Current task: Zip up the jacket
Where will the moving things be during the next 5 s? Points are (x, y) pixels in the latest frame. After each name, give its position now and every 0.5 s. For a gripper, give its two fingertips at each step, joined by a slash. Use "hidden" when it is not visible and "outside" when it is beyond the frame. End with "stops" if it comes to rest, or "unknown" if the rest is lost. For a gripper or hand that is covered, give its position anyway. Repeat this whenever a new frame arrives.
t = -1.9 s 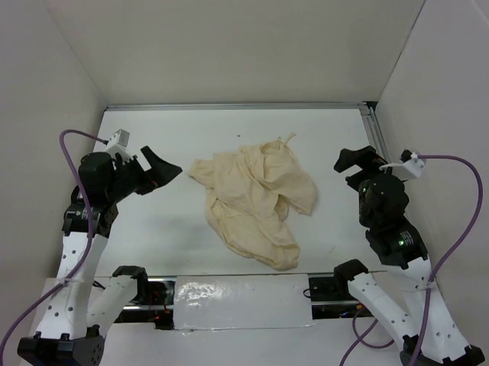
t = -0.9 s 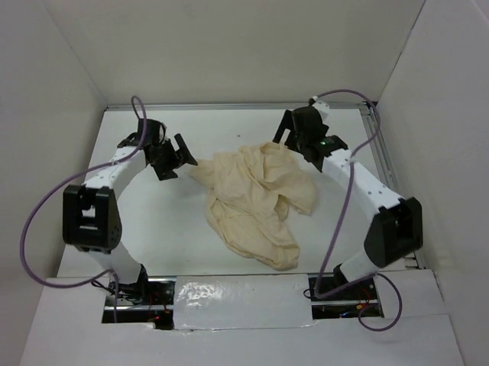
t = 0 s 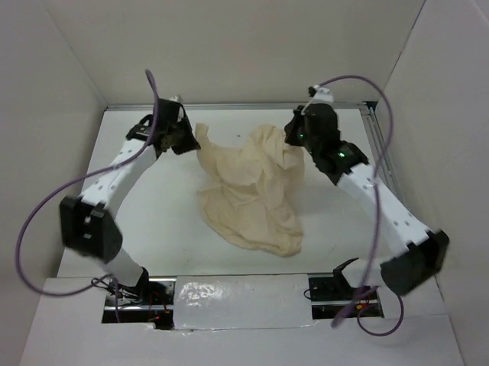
cream jacket: (254, 191) (252, 163) (265, 219) (260, 225) (258, 224) (258, 224) (257, 173) (244, 114) (247, 150) (248, 159) (234, 149)
robot's left gripper: (199, 146)/(199, 146) (109, 122)/(109, 122) (149, 108)/(149, 108) (146, 152)/(165, 137) (176, 213)/(195, 201) (177, 217)/(196, 204) (190, 194)/(190, 194) (133, 75)/(133, 75) (171, 174)/(171, 174) (167, 176)/(167, 176) (153, 131)/(153, 131)
robot's right gripper: (286, 128)/(286, 128) (371, 114)/(371, 114) (331, 102)/(331, 102) (295, 135)/(319, 143) (280, 231)/(305, 238) (279, 264)/(295, 265) (279, 189)/(279, 189) (263, 58)/(263, 58) (282, 192)/(304, 195) (289, 205)/(312, 212) (294, 140)/(294, 140)

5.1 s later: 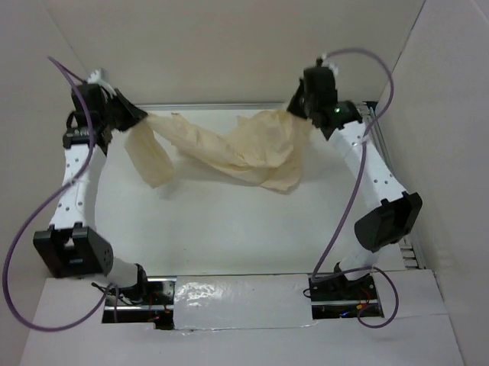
cream jacket: (231, 146) (225, 126) (235, 173) (233, 180) (229, 183) (238, 183) (260, 185) (264, 191) (262, 191) (267, 182) (274, 170)
robot's left gripper: (145, 113)/(145, 113) (121, 93)/(121, 93) (183, 187)/(191, 184) (176, 172)/(194, 168) (192, 167)/(208, 157) (204, 204)/(221, 194) (264, 251)/(280, 253) (232, 206)/(250, 206) (245, 151)/(264, 147) (232, 172)/(251, 166) (241, 237)/(262, 238)
robot's right gripper: (291, 107)/(291, 107) (341, 87)/(341, 87) (352, 170)/(352, 170) (350, 159)/(369, 179) (254, 199)/(277, 203) (275, 176)/(282, 179) (270, 125)/(289, 129) (294, 160)/(318, 168) (270, 221)/(287, 226) (300, 199)/(300, 199) (320, 137)/(327, 141)

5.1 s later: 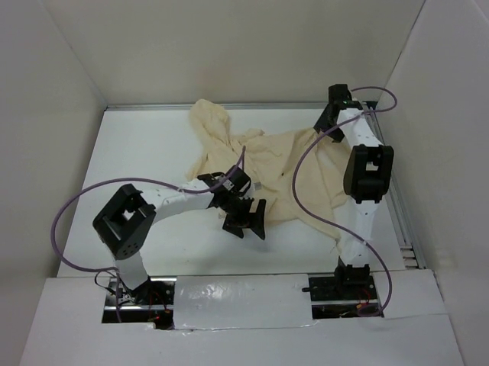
cream jacket: (275, 168) (274, 169) (274, 169) (274, 171) (260, 183) (256, 188) (252, 192) (252, 191) (255, 164) (256, 156) (257, 156)
robot's left gripper: (243, 236)/(263, 236) (197, 210)/(219, 200) (193, 201)/(210, 190) (196, 192)/(196, 192) (165, 166)/(165, 166) (167, 180)/(186, 167) (177, 186)/(195, 175) (198, 196)/(217, 185) (207, 151)/(223, 141) (141, 174)/(155, 155) (135, 191)/(145, 174)
robot's right gripper: (319, 133)/(333, 141) (297, 181)/(321, 188) (228, 215)/(247, 208) (231, 218)/(231, 218) (247, 235)/(249, 235) (250, 217)/(272, 215) (253, 206)/(276, 206) (249, 198)/(271, 198) (251, 154)/(271, 160) (271, 168)/(294, 175) (283, 171)/(306, 181)

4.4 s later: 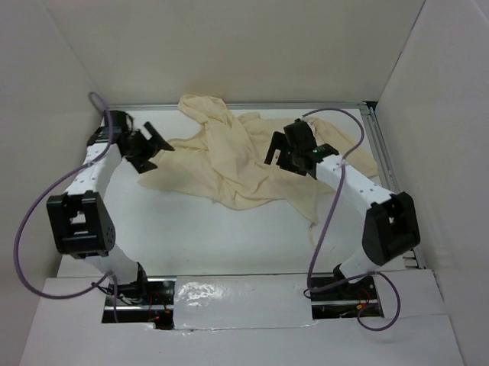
cream jacket: (256, 156) (257, 156) (258, 156) (267, 155) (273, 164) (274, 166) stops
robot's left gripper: (158, 166)/(174, 150) (134, 194)/(145, 174) (148, 178)/(148, 178) (206, 157)/(206, 157) (276, 248)/(277, 248) (254, 233)/(275, 243) (228, 219)/(247, 219) (222, 234)/(222, 234) (215, 240)/(215, 240) (207, 235)/(209, 234) (206, 237)/(209, 236)
robot's right gripper: (267, 161)/(290, 168) (281, 172)/(305, 180) (291, 174)/(314, 185) (300, 191)/(322, 203) (319, 191)/(339, 207) (316, 193)/(336, 207) (285, 192)/(308, 196) (217, 164)/(240, 158) (194, 171)/(214, 165) (207, 179)/(212, 178) (235, 125)/(235, 125)

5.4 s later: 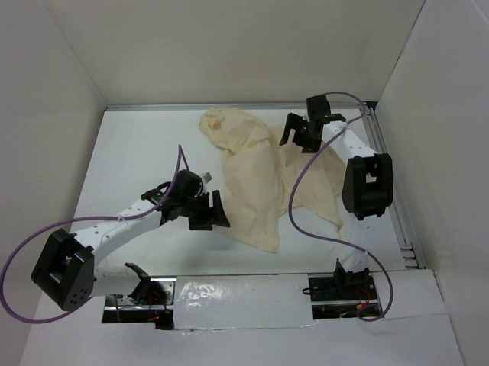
robot's left gripper: (212, 228)/(229, 224) (241, 214)/(260, 213) (223, 201)/(240, 194) (214, 195)/(231, 189) (206, 216)/(225, 212) (205, 217)/(224, 213) (205, 220)/(224, 216) (206, 223)/(225, 220) (209, 223)/(228, 221) (209, 222)/(228, 220) (206, 218)/(226, 217)
robot's right gripper: (280, 144)/(301, 151) (302, 178)/(323, 190) (292, 208)/(313, 220) (264, 204)/(286, 209) (302, 207)/(325, 217) (263, 221)/(284, 223) (262, 223)/(286, 223) (293, 220)/(316, 225) (278, 224)/(297, 224) (275, 211)/(275, 211) (249, 221)/(263, 220)

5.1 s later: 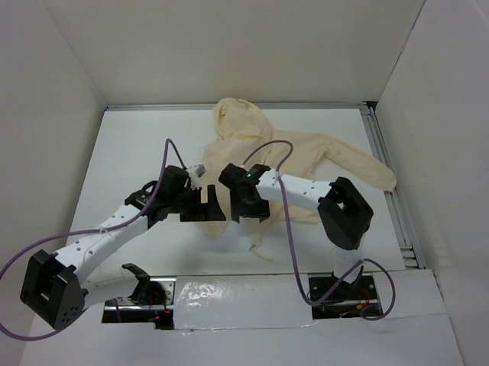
robot's left gripper: (205, 218)/(225, 217) (221, 222)/(239, 223) (254, 209)/(270, 209) (250, 196)/(268, 192) (244, 178)/(261, 175) (246, 168)/(262, 172) (195, 215)/(215, 210) (194, 211)/(214, 207) stops
robot's right gripper: (240, 221)/(260, 220) (266, 206)/(289, 212) (264, 199)/(282, 209) (273, 197)/(287, 211) (283, 203)/(298, 217) (264, 206)/(287, 204) (252, 220)/(273, 211) (248, 223)/(267, 215) (251, 221)/(257, 218) (247, 217)/(247, 217) (249, 210)/(249, 210)

